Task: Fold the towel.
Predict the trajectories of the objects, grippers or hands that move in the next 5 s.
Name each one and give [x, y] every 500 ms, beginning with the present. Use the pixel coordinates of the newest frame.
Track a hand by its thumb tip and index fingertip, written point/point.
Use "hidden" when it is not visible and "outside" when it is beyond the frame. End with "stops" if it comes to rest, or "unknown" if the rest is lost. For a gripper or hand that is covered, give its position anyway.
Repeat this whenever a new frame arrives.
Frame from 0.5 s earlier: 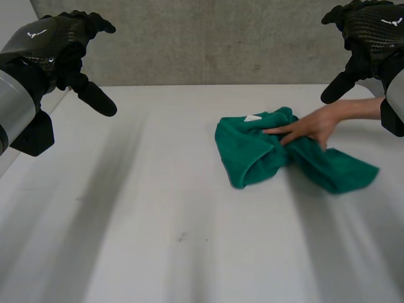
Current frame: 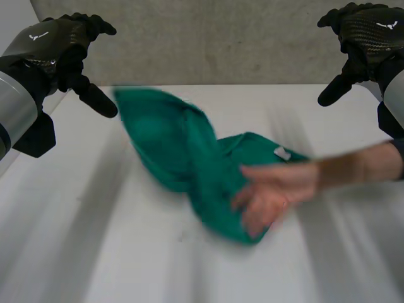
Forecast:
green towel: [203, 164] [202, 177] [200, 189] [202, 197] [193, 168] [185, 144] [221, 148] [221, 93] [225, 142] [241, 156] [231, 161]
left robot hand: [113, 114]/[114, 32] [146, 149]/[146, 90] [179, 184]/[178, 148] [199, 191]/[199, 173] [155, 103]/[164, 80] [109, 86]/[117, 60] [92, 101]/[97, 84] [102, 45]/[105, 31] [115, 144]/[114, 130] [92, 143]/[90, 128] [81, 152]/[79, 136]
right robot hand: [321, 102]/[319, 25] [318, 148]/[307, 79] [315, 194]/[294, 133] [311, 224]/[285, 170] [286, 207]/[272, 153] [281, 188]/[269, 147] [334, 118]/[320, 102] [325, 63]/[317, 48] [303, 158]/[295, 139] [323, 196]/[326, 171] [333, 204]/[330, 189]

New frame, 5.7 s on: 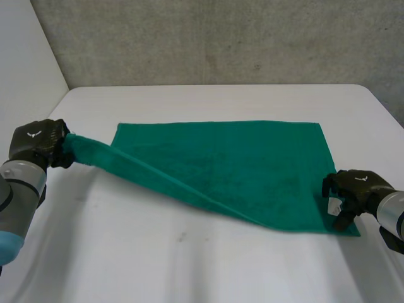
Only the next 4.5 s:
green towel: [225, 169] [225, 169] [224, 168] [224, 168] [224, 168] [224, 167] [224, 167] [223, 163] [223, 159] [222, 156]
left robot hand: [71, 159]/[68, 144] [72, 161]/[70, 146] [74, 163]/[72, 149] [75, 164]/[73, 150] [76, 165]/[73, 151] [76, 166]/[73, 151] [76, 167]/[73, 152] [89, 159]/[86, 144] [101, 150]/[99, 136] [111, 144]/[110, 129]
right robot hand: [338, 227]/[325, 194] [334, 227]/[323, 197] [330, 228]/[321, 199] [331, 228]/[324, 203] [334, 229]/[328, 208] [336, 224]/[330, 206] [338, 217]/[331, 205] [338, 190]/[331, 177] [339, 162]/[331, 150] [339, 140]/[331, 128]

